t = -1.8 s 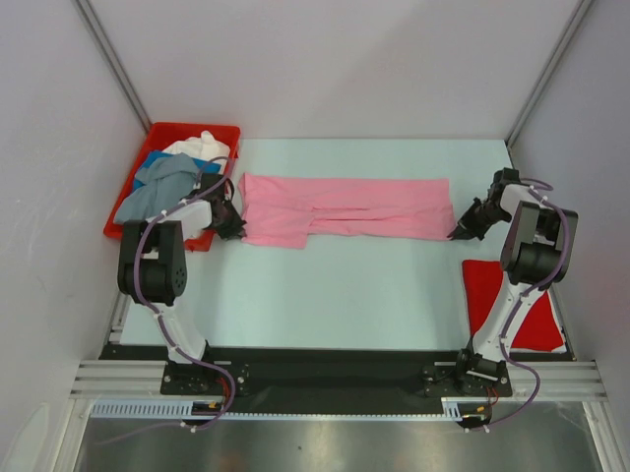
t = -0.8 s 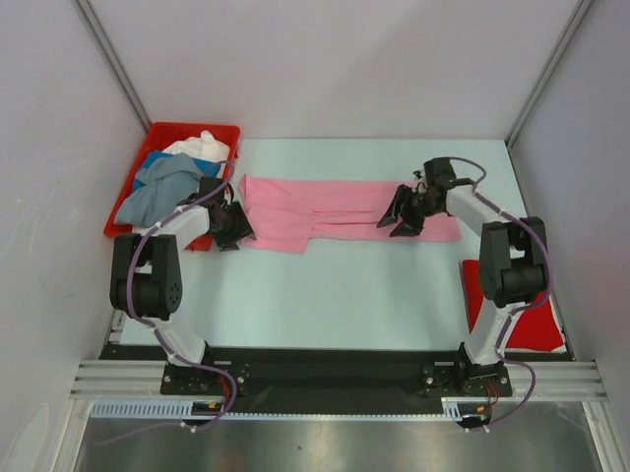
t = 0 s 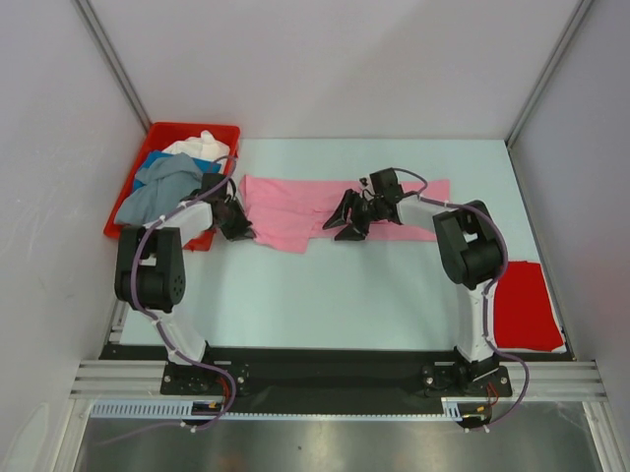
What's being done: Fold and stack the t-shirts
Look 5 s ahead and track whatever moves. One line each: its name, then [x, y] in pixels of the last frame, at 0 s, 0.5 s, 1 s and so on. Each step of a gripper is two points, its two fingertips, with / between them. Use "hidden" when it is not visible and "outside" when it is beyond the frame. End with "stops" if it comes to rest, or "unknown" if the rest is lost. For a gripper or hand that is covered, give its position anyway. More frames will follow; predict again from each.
robot's left gripper: [255, 236]/[255, 236] [261, 213]/[261, 213] [262, 209]/[262, 209] [262, 209]/[262, 209] [263, 200]/[263, 200] [266, 192]/[266, 192] [269, 192]/[269, 192] [267, 195]/[270, 194] [256, 206]/[267, 198] [258, 192]/[271, 184] [260, 202]/[275, 194]
robot's right gripper: [324, 228]/[334, 238] [301, 230]/[310, 243] [296, 246]/[302, 252] [297, 249]/[297, 249] [308, 204]/[308, 204] [313, 206]/[313, 206] [316, 192]/[316, 192] [318, 199]/[319, 200] [333, 196]/[337, 200] [316, 184]/[322, 190] [319, 195]/[326, 202]

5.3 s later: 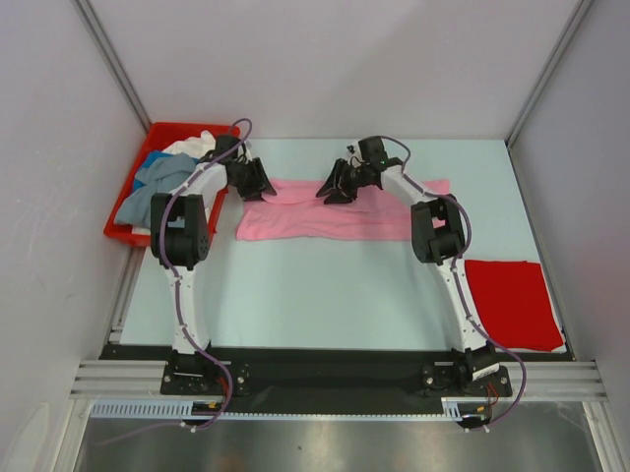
robot's left gripper: [266, 199]/[276, 194] [271, 196]/[273, 195] [262, 202]/[262, 202] [261, 220]/[261, 220] [258, 226]/[258, 226] [246, 213]/[259, 205] [262, 210]/[266, 206] [261, 215]/[272, 208] [261, 206]/[277, 200] [260, 237]/[272, 233] [249, 240]/[265, 235]
robot's right gripper: [317, 197]/[324, 203] [316, 193]/[316, 193] [319, 200]/[319, 200] [323, 214]/[323, 214] [321, 222]/[321, 222] [326, 210]/[334, 215] [310, 195]/[310, 195] [325, 204]/[325, 204] [385, 197]/[392, 203] [427, 229]/[432, 233] [444, 237]/[452, 243]

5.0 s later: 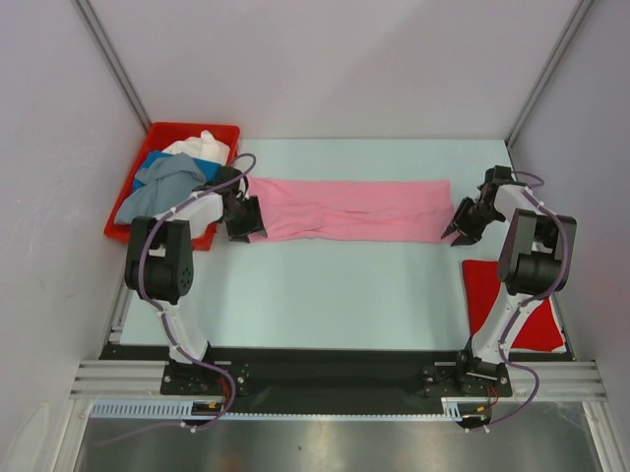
pink t-shirt: [348, 210] [348, 210] [348, 210] [348, 210] [350, 210] [351, 210] [342, 233] [341, 246] stops
robot's left gripper: [249, 240]/[265, 235] [239, 233]/[259, 226] [237, 243]/[257, 237] [233, 246]/[254, 240] [246, 232]/[246, 232] [257, 197]/[257, 197] [264, 174]/[265, 174] [241, 160]/[263, 157] [247, 173]/[263, 168] [252, 193]/[268, 187] [254, 211]/[270, 204]
robot's right gripper: [444, 237]/[453, 243] [447, 227]/[461, 239] [451, 237]/[461, 245] [454, 239]/[458, 242] [455, 244]/[455, 244] [424, 277]/[424, 277] [362, 329]/[362, 329] [338, 306]/[354, 305] [349, 212]/[367, 215] [333, 181]/[345, 182] [333, 176]/[333, 177]

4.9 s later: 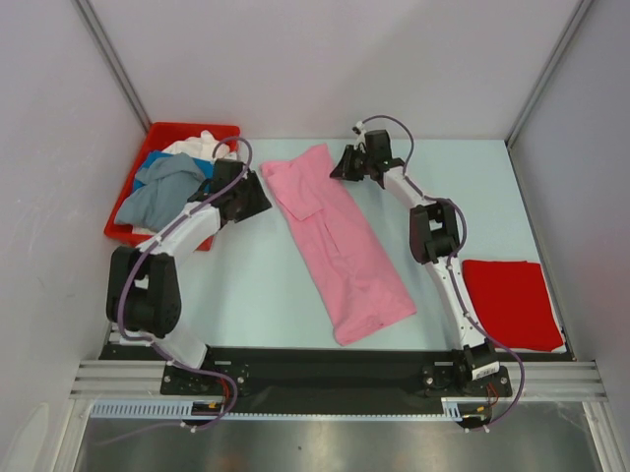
pink t-shirt: [341, 246] [356, 239] [360, 237] [360, 237] [360, 237] [360, 237] [360, 239] [359, 238] [358, 225] [357, 210] [357, 207]
robot's left gripper: [254, 212]/[270, 205] [275, 226]/[292, 220] [307, 266]/[326, 262] [314, 308]/[330, 303] [320, 324]/[334, 317] [323, 324]/[334, 317] [325, 326]/[325, 326] [322, 334]/[322, 334] [319, 262]/[319, 262] [318, 220]/[318, 220] [322, 218]/[322, 218]
robot's right gripper: [332, 177]/[333, 177] [374, 173]/[375, 173] [404, 195]/[418, 204] [400, 288]/[412, 295] [400, 312]/[412, 321] [397, 311]/[408, 319] [400, 320]/[400, 320] [397, 330]/[397, 330] [394, 257]/[394, 257] [385, 223]/[385, 223] [388, 218]/[388, 218]

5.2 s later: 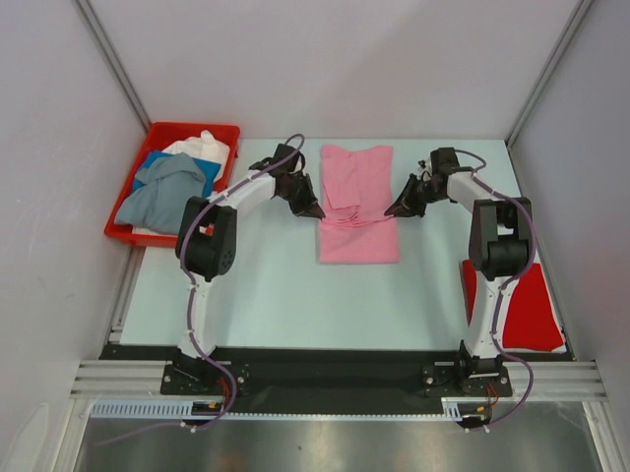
robot's left gripper: [323, 216]/[323, 216] [323, 213]/[323, 213] [323, 208]/[323, 208] [304, 206]/[322, 198] [353, 235]/[354, 235] [336, 258]/[337, 258] [338, 246]/[340, 245] [344, 231]/[345, 231] [351, 192]/[352, 191] [337, 196]/[339, 195] [331, 231]/[333, 231]
robot's right gripper: [388, 215]/[388, 215] [389, 212]/[389, 212] [390, 208]/[390, 208] [397, 194]/[408, 202] [364, 230]/[364, 230] [375, 259]/[375, 259] [387, 240]/[388, 240] [379, 219]/[380, 220] [378, 177]/[378, 177] [376, 200]/[377, 202] [377, 192]/[378, 193]

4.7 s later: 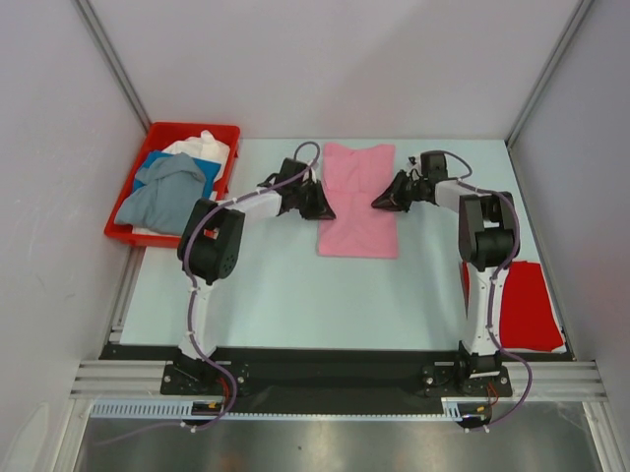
pink t-shirt: [357, 202] [358, 202] [358, 202] [358, 202] [358, 202] [358, 202] [358, 202] [357, 208] [353, 245] [352, 241] [352, 225]
robot's left gripper: [334, 217]/[335, 217] [328, 230]/[333, 229] [330, 255]/[331, 254] [312, 269]/[325, 265] [317, 262]/[328, 253] [320, 258]/[328, 251] [324, 255]/[324, 255] [320, 256]/[320, 256] [311, 308]/[311, 308] [311, 263]/[311, 263] [317, 193]/[317, 193]
robot's right gripper: [374, 204]/[374, 205] [384, 193]/[388, 196] [385, 234]/[389, 238] [394, 250]/[402, 258] [392, 249]/[401, 261] [391, 246]/[399, 258] [390, 248]/[394, 255] [393, 256]/[393, 256] [396, 307]/[396, 307] [392, 275]/[392, 275] [386, 206]/[386, 206]

